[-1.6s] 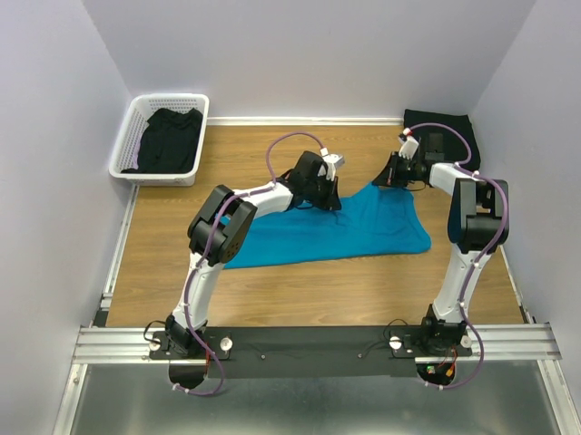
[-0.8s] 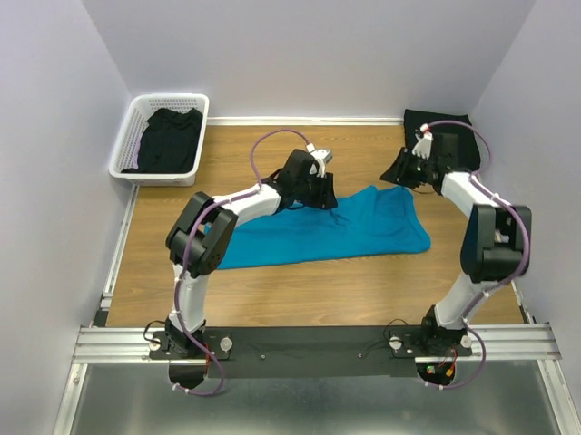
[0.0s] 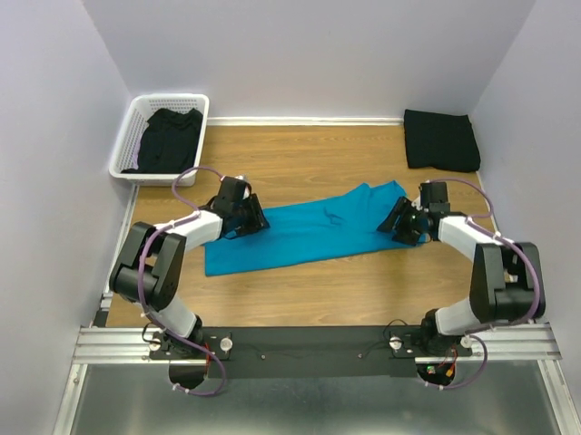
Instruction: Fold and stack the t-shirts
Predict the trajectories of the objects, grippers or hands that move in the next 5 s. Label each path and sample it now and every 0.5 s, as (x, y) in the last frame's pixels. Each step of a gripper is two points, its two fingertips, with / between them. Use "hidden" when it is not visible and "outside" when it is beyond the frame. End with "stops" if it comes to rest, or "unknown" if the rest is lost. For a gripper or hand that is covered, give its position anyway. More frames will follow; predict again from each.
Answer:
teal t-shirt: (320, 232) (318, 226) (317, 220) (317, 221) (342, 220) (342, 219) (340, 212) (337, 201) stops
robot's left gripper: (257, 230)/(268, 226) (277, 255)/(294, 250) (283, 235)/(298, 232) (281, 251)/(290, 249) (283, 249)/(294, 247) (262, 229)/(284, 226) (254, 226)/(278, 223) (258, 237)/(282, 235) (290, 257)/(309, 257) (299, 273)/(315, 275) (303, 279)/(311, 280)
robot's right gripper: (379, 228)/(393, 238) (355, 156)/(368, 163) (336, 172)/(349, 175) (323, 241)/(331, 243) (355, 236)/(366, 238) (339, 182)/(352, 183) (329, 171)/(340, 173) (328, 167)/(345, 170) (370, 247)/(387, 249) (364, 266)/(380, 267) (361, 271)/(377, 271)

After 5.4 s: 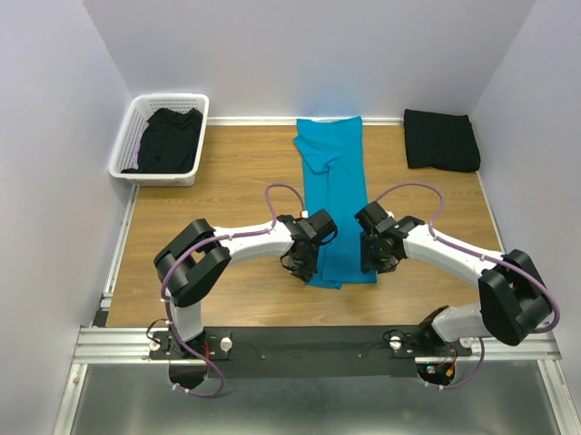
teal t-shirt: (337, 201) (337, 201) (338, 203) (338, 206) (336, 206) (336, 206) (336, 209) (335, 210) (334, 200) (335, 188) (336, 183)
robot's left gripper: (307, 280)/(307, 280) (307, 280)/(307, 280) (307, 280)/(307, 280) (304, 281)/(304, 281) (301, 285)/(301, 285) (303, 286)/(303, 286) (302, 288)/(302, 288) (300, 293)/(300, 293) (308, 230)/(308, 230) (300, 197)/(300, 197) (302, 190)/(302, 190)
robot's right gripper: (364, 270)/(378, 271) (369, 273)/(371, 273) (372, 276)/(382, 278) (379, 282)/(386, 283) (387, 288)/(387, 288) (367, 280)/(377, 282) (370, 287)/(371, 287) (375, 296)/(375, 296) (370, 236)/(370, 236) (369, 204)/(369, 204) (369, 200)/(369, 200)

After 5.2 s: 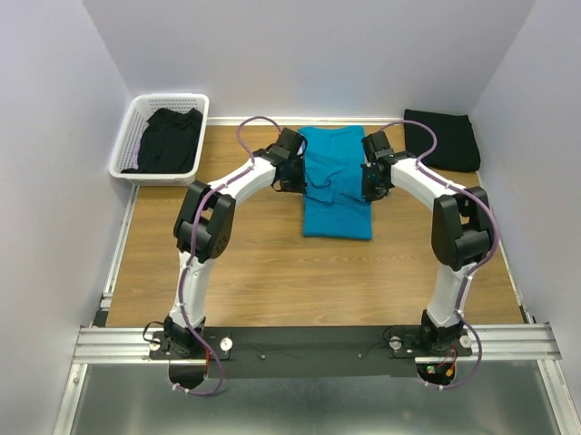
teal t-shirt: (336, 182) (336, 182) (336, 182) (336, 182) (334, 186) (332, 190) (329, 194) (327, 197) stops
robot's left gripper: (303, 190)/(303, 190) (293, 189)/(311, 186) (321, 203)/(321, 203) (324, 223)/(324, 223) (321, 232)/(321, 232) (313, 242)/(313, 242) (309, 229)/(310, 229) (298, 252)/(298, 252) (301, 228)/(302, 228) (301, 208)/(301, 208) (276, 203)/(286, 201)
robot's right gripper: (369, 200)/(369, 200) (362, 196)/(377, 196) (350, 194)/(354, 194) (336, 206)/(337, 206) (332, 193)/(334, 193) (334, 178)/(336, 178) (337, 238)/(339, 238) (352, 250)/(353, 251) (351, 221)/(352, 221) (348, 212)/(349, 213) (346, 201)/(358, 206)

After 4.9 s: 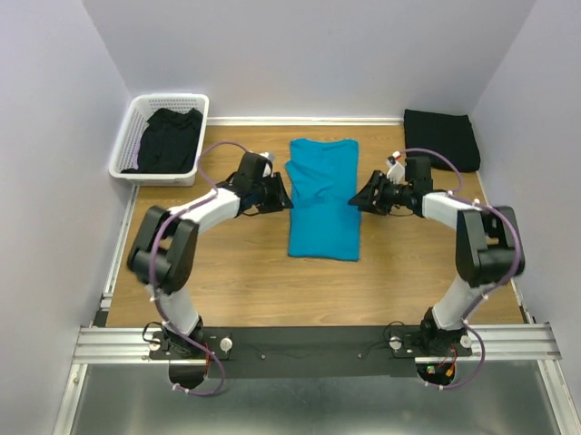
teal t-shirt: (323, 198) (323, 198) (323, 198) (323, 198) (323, 198) (322, 198) (322, 198) (322, 198) (322, 198) (321, 202) (317, 218)
robot's left gripper: (283, 208)/(292, 205) (262, 228)/(276, 227) (266, 243)/(280, 243) (271, 243)/(286, 243) (275, 241)/(290, 241) (276, 243)/(292, 244) (282, 243)/(298, 244) (281, 249)/(295, 250) (284, 250)/(296, 251) (294, 252)/(294, 252) (287, 284)/(287, 284)
robot's right gripper: (349, 203)/(357, 208) (347, 242)/(367, 245) (350, 258)/(365, 260) (351, 256)/(362, 257) (350, 255)/(359, 256) (348, 256)/(352, 256) (348, 256)/(348, 256) (348, 256)/(348, 256) (348, 256)/(348, 256) (348, 255)/(348, 255) (356, 275)/(356, 275)

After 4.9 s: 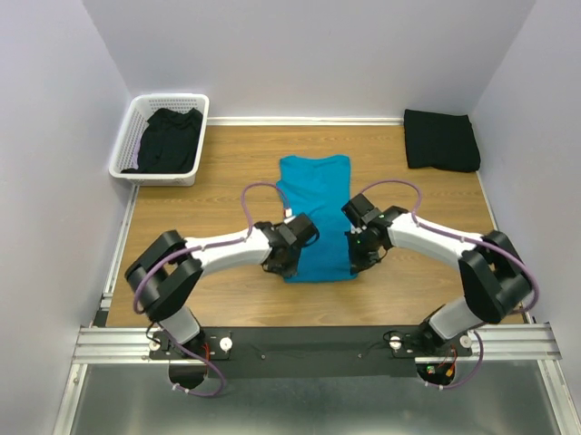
teal t-shirt: (318, 218) (314, 215) (311, 211) (309, 208) (304, 207) (302, 206) stops
robot's left gripper: (286, 275)/(286, 275) (293, 290)/(293, 290) (271, 212)/(271, 212) (280, 196)/(280, 196) (275, 194)/(275, 194) (269, 200)/(269, 200) (260, 201)/(272, 199) (252, 207)/(267, 205) (248, 224)/(263, 222) (259, 210)/(273, 208) (285, 189)/(289, 188)
robot's right gripper: (354, 272)/(354, 272) (366, 278)/(366, 278) (336, 201)/(336, 201) (344, 202)/(344, 202) (340, 198)/(340, 198) (334, 189)/(334, 189) (337, 195)/(342, 194) (305, 201)/(309, 200) (297, 201)/(300, 201) (315, 159)/(319, 159) (306, 175)/(309, 176)

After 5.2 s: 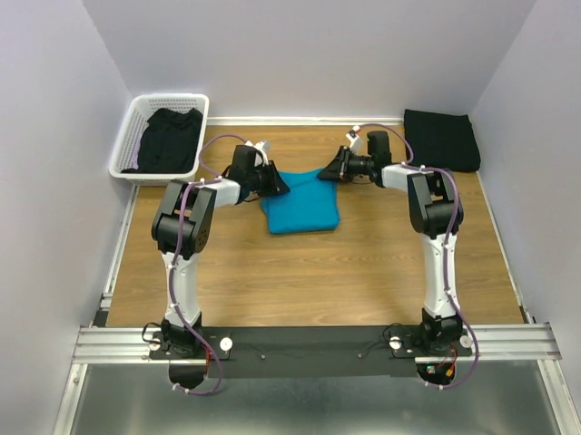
teal t-shirt: (301, 202) (298, 200) (299, 202) (305, 205) (314, 208) stops
robot's left gripper: (284, 189)/(288, 188) (278, 187)/(285, 184) (275, 197)/(283, 195) (277, 226)/(283, 223) (258, 227)/(269, 223) (318, 209)/(334, 214) (348, 230)/(358, 239) (344, 234)/(352, 241) (344, 236)/(344, 236) (345, 227)/(345, 227) (346, 231)/(346, 231)
robot's right gripper: (317, 177)/(319, 178) (326, 177)/(327, 179) (307, 198)/(309, 200) (322, 226)/(323, 228) (335, 227)/(337, 230) (368, 197)/(390, 205) (400, 215)/(424, 230) (398, 216)/(423, 231) (387, 216)/(409, 230) (356, 203)/(366, 221) (325, 206)/(333, 219)

